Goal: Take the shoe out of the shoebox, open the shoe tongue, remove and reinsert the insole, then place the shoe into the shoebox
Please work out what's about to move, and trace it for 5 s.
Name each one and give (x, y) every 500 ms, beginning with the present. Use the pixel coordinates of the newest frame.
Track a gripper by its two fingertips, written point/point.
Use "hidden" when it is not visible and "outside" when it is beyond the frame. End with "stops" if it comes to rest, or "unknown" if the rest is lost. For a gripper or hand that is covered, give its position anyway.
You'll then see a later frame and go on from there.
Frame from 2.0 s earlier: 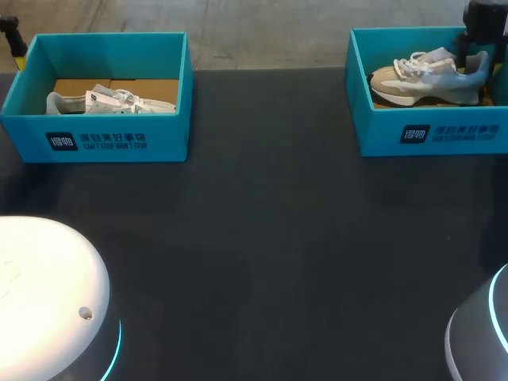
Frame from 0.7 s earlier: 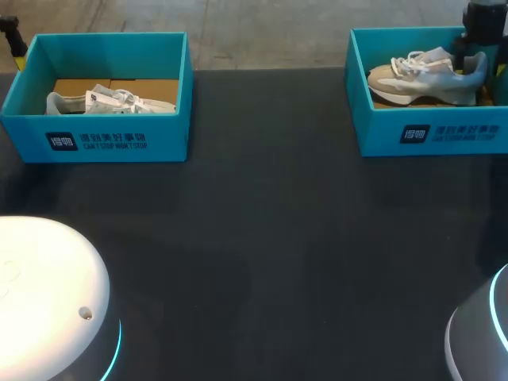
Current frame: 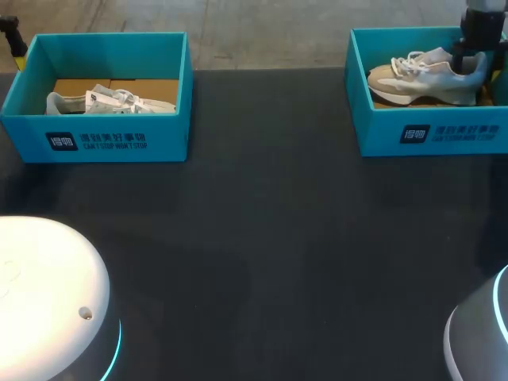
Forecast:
white and beige sneaker: (428, 78) (425, 78) (425, 78) (425, 78) (424, 75) (424, 72) (429, 61) (439, 46) (445, 33) (447, 16) (443, 4)
robot's right gripper: (458, 83)/(488, 80) (466, 84)/(482, 83) (456, 86)/(489, 83) (455, 88)/(482, 86) (469, 87)/(477, 86) (469, 82)/(476, 81) (481, 63)/(488, 62) (494, 46)/(502, 44) (504, 33)/outside outside outside

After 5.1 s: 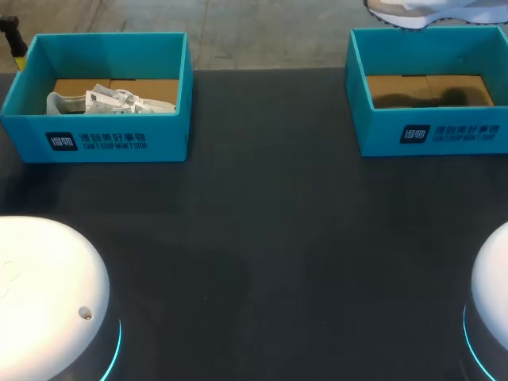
white and beige sneaker: (442, 2) (410, 18) (380, 50) (355, 77) (318, 114) (285, 164) (271, 194) (268, 209) (259, 234) (249, 260) (254, 266)
robot's right gripper: outside (481, 22)/(490, 20) (449, 67)/(459, 65) (450, 69)/(461, 68) (406, 108)/(415, 107) (364, 174)/(374, 173) (353, 191)/(362, 191) (348, 213)/(357, 212) (333, 245)/(341, 245) (324, 260)/(332, 260) (327, 267)/(335, 267)

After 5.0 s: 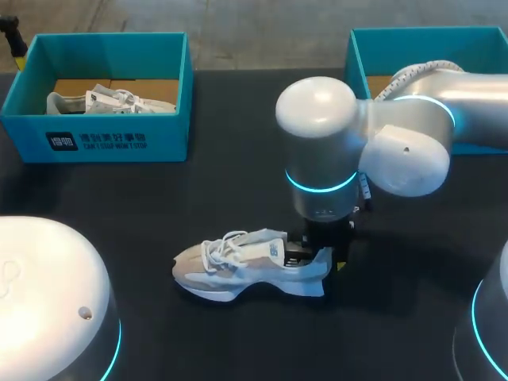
robot's right gripper: (327, 267)/(335, 267) (329, 271)/(337, 271) (312, 267)/(347, 266) (301, 249)/(346, 242) (319, 248)/(355, 229) (328, 255)/(354, 230) (349, 261)/(360, 228) (374, 272)/(371, 231) (381, 276)/(377, 234) (393, 286)/(391, 247) (391, 286)/(388, 249)

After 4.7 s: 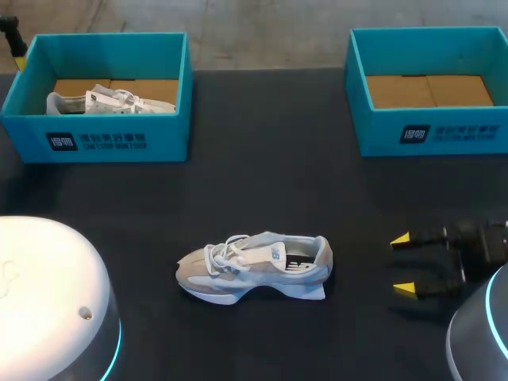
robot's right gripper: (394, 287)/(392, 249) (386, 285)/(383, 248) (365, 287)/(364, 251) (358, 288)/(357, 252) (342, 288)/(342, 251) (326, 289)/(326, 252) (316, 288)/(315, 251) (310, 288)/(310, 250) (305, 289)/(304, 251) (300, 290)/(299, 252) (297, 290)/(296, 252)

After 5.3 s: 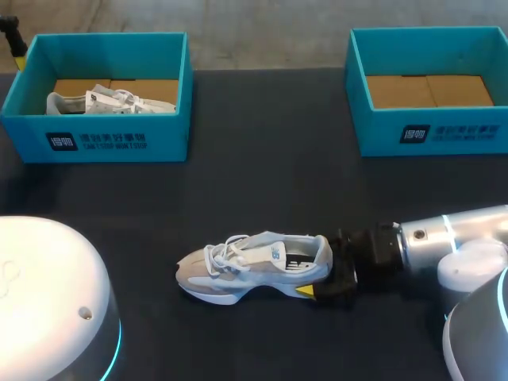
robot's left gripper: (19, 68)/outside (19, 68)/outside (19, 68)/outside (47, 70)/(0, 80) (51, 72)/(11, 91) (59, 75)/(24, 99) (77, 126)/(62, 157) (113, 157)/(125, 186) (140, 170)/(166, 190) (146, 177)/(173, 199) (148, 192)/(186, 203)

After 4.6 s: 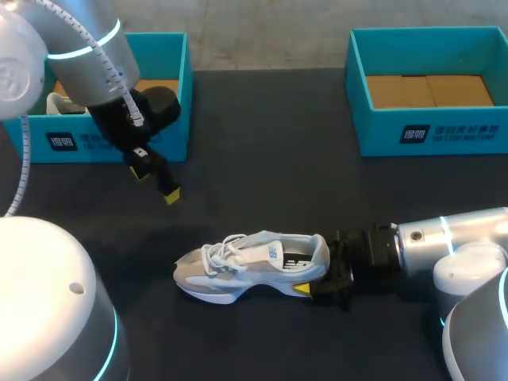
robot's left gripper: (146, 177)/(173, 199) (150, 205)/(192, 215) (182, 246)/(230, 254) (209, 242)/(257, 245) (233, 241)/(281, 243) (237, 245)/(284, 249) (237, 248)/(282, 252) (242, 253)/(286, 257) (233, 258)/(276, 263) (223, 255)/(268, 259) (229, 255)/(256, 257)

